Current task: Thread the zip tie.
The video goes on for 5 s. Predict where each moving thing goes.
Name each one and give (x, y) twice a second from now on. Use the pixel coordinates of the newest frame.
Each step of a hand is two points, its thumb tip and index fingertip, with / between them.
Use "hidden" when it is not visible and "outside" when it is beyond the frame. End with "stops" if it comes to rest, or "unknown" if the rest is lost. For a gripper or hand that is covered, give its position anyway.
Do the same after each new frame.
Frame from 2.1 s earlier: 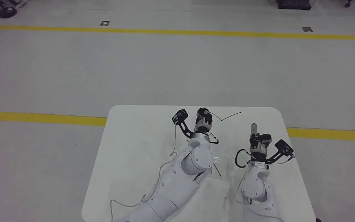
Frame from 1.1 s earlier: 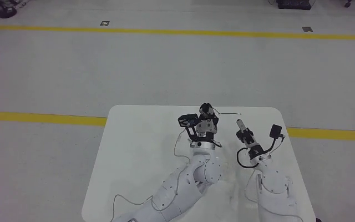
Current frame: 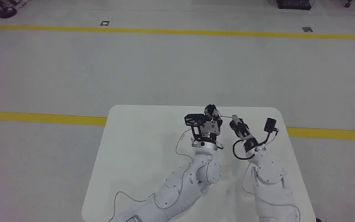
black zip tie: (215, 109) (217, 110) (219, 111) (222, 112) (224, 113) (226, 114) (226, 114) (222, 112) (214, 108) stops
black zip tie: (231, 117) (232, 118) (234, 118) (236, 119) (238, 120) (240, 121) (240, 121) (236, 119) (227, 115) (229, 115) (230, 115)
left robot hand: (214, 110)/(213, 107) (216, 111)/(215, 108) (219, 112)/(218, 109) (221, 112)/(220, 110) (223, 113)/(223, 111) (225, 114)/(225, 112) (226, 114)/(225, 112) (222, 112)/(221, 110) (214, 108)/(212, 105) stops

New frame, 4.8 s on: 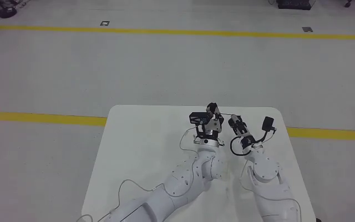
black zip tie: (216, 108) (217, 108) (217, 107) (217, 108) (218, 109) (223, 111) (226, 112) (227, 113) (231, 113) (229, 113) (228, 112)
black zip tie: (230, 115) (231, 115) (231, 114) (230, 116) (232, 116) (236, 119) (240, 120) stops
left robot hand: (216, 108)/(215, 105) (216, 109)/(215, 106) (216, 108)/(215, 105) (216, 109)/(215, 106) (218, 110)/(217, 107) (222, 111)/(221, 108) (226, 112)/(225, 110) (227, 113)/(226, 110) (230, 113)/(229, 110) (229, 113)/(228, 110) (227, 112)/(226, 109)

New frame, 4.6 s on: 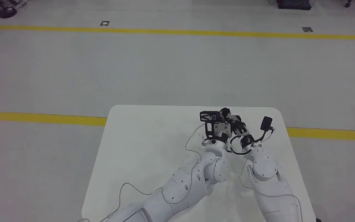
right robot hand: (231, 119)/(232, 117) (234, 121)/(235, 119) (237, 123)/(238, 121) stops

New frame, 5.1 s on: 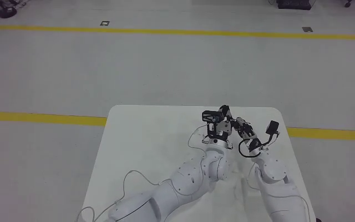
black zip tie: (228, 112) (232, 114) (237, 117) (227, 110) (229, 112) (220, 104) (218, 102) (224, 105) (224, 107) (226, 108) (225, 105)
black zip tie: (241, 121) (244, 123) (247, 126) (240, 119) (241, 120) (233, 111) (230, 110) (237, 114) (236, 116) (239, 117) (240, 113)
left robot hand: (228, 111)/(227, 108) (232, 113)/(231, 111) (236, 116)/(235, 113) (227, 109)/(226, 107) (228, 110)/(227, 108) (219, 103)/(217, 100) (218, 103)/(217, 100) (224, 105)/(223, 102) (224, 106)/(223, 104) (225, 107)/(225, 104) (224, 104)/(223, 102)
right robot hand: (237, 122)/(238, 118) (236, 122)/(237, 119) (236, 122)/(237, 119) (236, 122)/(237, 119) (236, 122)/(237, 119) (240, 126)/(243, 114) stops

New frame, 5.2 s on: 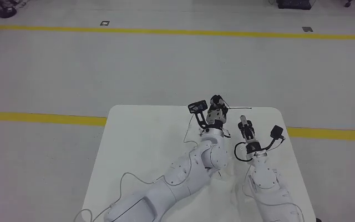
black zip tie: (224, 102) (228, 103) (229, 103) (230, 105) (231, 107) stops
black zip tie: (240, 108) (246, 108) (247, 108) (248, 111) (249, 113) (249, 114) (250, 109) (248, 115) stops
left robot hand: (221, 101)/(220, 98) (224, 102)/(222, 99) (224, 102)/(223, 99) (226, 103)/(225, 101) stops
right robot hand: (242, 123)/(242, 116) (242, 124)/(242, 117) (237, 122)/(237, 114) (235, 120)/(235, 114) (236, 120)/(236, 114) (236, 118)/(236, 114) (241, 118)/(241, 114) (235, 119)/(236, 115) (239, 120)/(239, 115) (242, 127)/(241, 117) (239, 130)/(237, 120)

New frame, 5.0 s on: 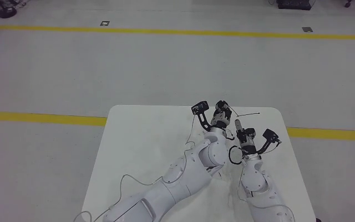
right robot hand: (239, 130)/(237, 120) (237, 127)/(236, 118) (235, 127)/(234, 117) (233, 127)/(232, 117) (233, 128)/(230, 117) (233, 128)/(231, 117) (234, 126)/(233, 117) (234, 123)/(234, 115) (234, 122)/(235, 115) (235, 120)/(235, 115) (235, 118)/(236, 115)

